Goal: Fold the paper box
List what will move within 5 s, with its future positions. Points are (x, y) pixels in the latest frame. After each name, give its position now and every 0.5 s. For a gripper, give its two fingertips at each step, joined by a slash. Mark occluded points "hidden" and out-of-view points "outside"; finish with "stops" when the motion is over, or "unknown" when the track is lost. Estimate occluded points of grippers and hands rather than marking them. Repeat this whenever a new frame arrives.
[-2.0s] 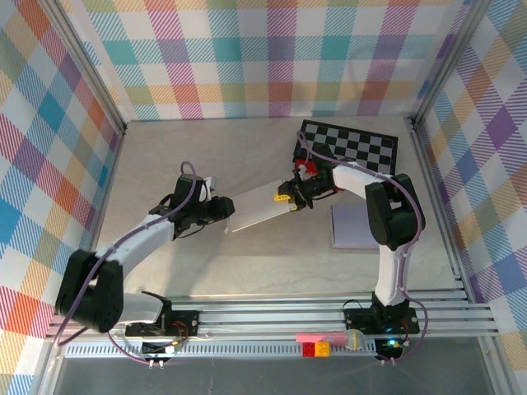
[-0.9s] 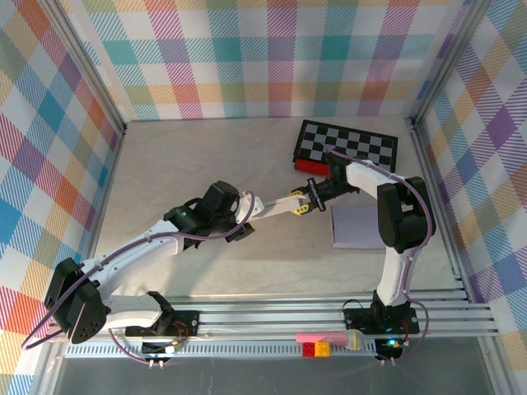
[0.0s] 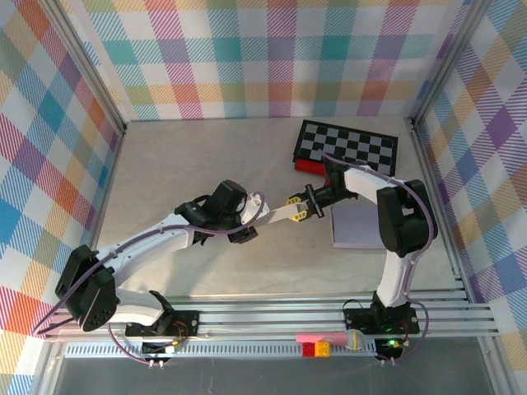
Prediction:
robot's left gripper: (245, 211)/(253, 229) (251, 216)/(256, 228) (257, 215)/(260, 223) (255, 214)/(259, 224) stops
robot's right gripper: (285, 210)/(289, 217) (285, 209)/(290, 223) (297, 199)/(303, 216) (299, 200)/(307, 213) (294, 205)/(300, 213) (298, 188)/(308, 193) (296, 187)/(305, 188) (292, 194)/(299, 194) (296, 196)/(300, 196) (298, 195)/(303, 195) (297, 194)/(306, 192)

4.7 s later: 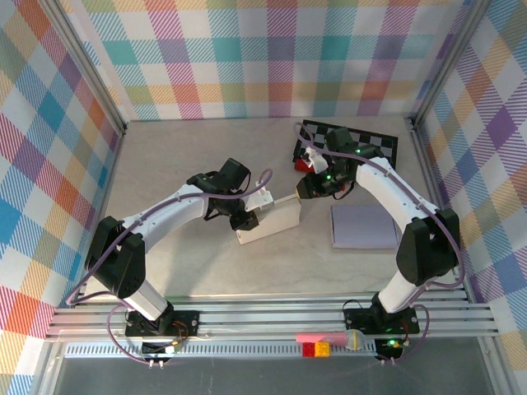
robot's left gripper: (253, 217)/(255, 223) (253, 217)/(255, 223) (252, 219)/(255, 224) (252, 219)/(255, 225) (252, 219)/(255, 225) (253, 219)/(255, 224) (253, 218)/(255, 224) (254, 216)/(256, 222) (253, 214)/(257, 223) (249, 207)/(257, 220) (232, 193)/(243, 200)

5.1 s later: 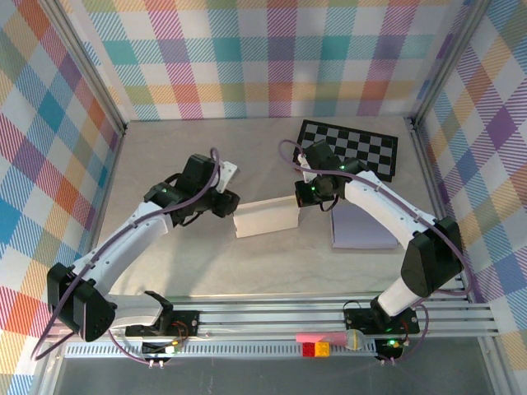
robot's left gripper: (225, 195)/(234, 200) (223, 210)/(231, 212) (226, 211)/(231, 213) (229, 210)/(232, 212) (232, 210)/(232, 210) (233, 208)/(233, 208) (234, 208)/(234, 208) (234, 207)/(234, 207) (235, 216)/(235, 216) (238, 215)/(239, 215) (240, 215)/(240, 215)
robot's right gripper: (300, 199)/(300, 199) (300, 200)/(300, 200) (300, 200)/(300, 200) (300, 200)/(300, 200) (300, 200)/(300, 200) (300, 200)/(300, 200) (300, 200)/(301, 200) (300, 200)/(301, 200) (302, 206)/(302, 206) (294, 209)/(309, 212) (303, 198)/(311, 215)

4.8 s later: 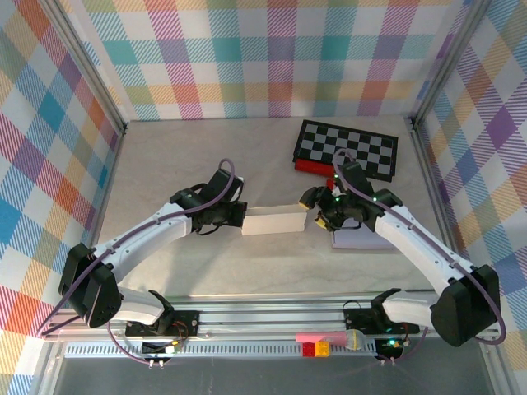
robot's left gripper: (239, 215)/(239, 215) (240, 215)/(240, 215) (236, 218)/(242, 219) (226, 213)/(238, 206) (235, 218)/(243, 211) stops
robot's right gripper: (301, 204)/(314, 218) (301, 202)/(306, 217) stops

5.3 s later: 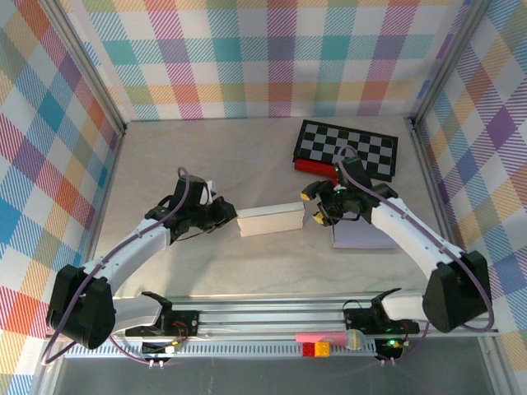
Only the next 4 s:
white paper box: (271, 219) (271, 219) (267, 222) (261, 222) stops
robot's left gripper: (235, 216)/(237, 215) (239, 218)/(240, 217) (232, 232)/(240, 230) (223, 219)/(230, 214) (196, 203)/(221, 193) (151, 213)/(182, 206) (154, 210)/(182, 204) (163, 207)/(189, 202) (166, 196)/(193, 193)
robot's right gripper: (303, 197)/(313, 214) (293, 200)/(300, 221) (282, 206)/(287, 216) (287, 210)/(302, 226) (324, 194)/(352, 203) (359, 213)/(390, 218) (354, 200)/(382, 204) (352, 195)/(379, 197) (353, 187)/(380, 189)

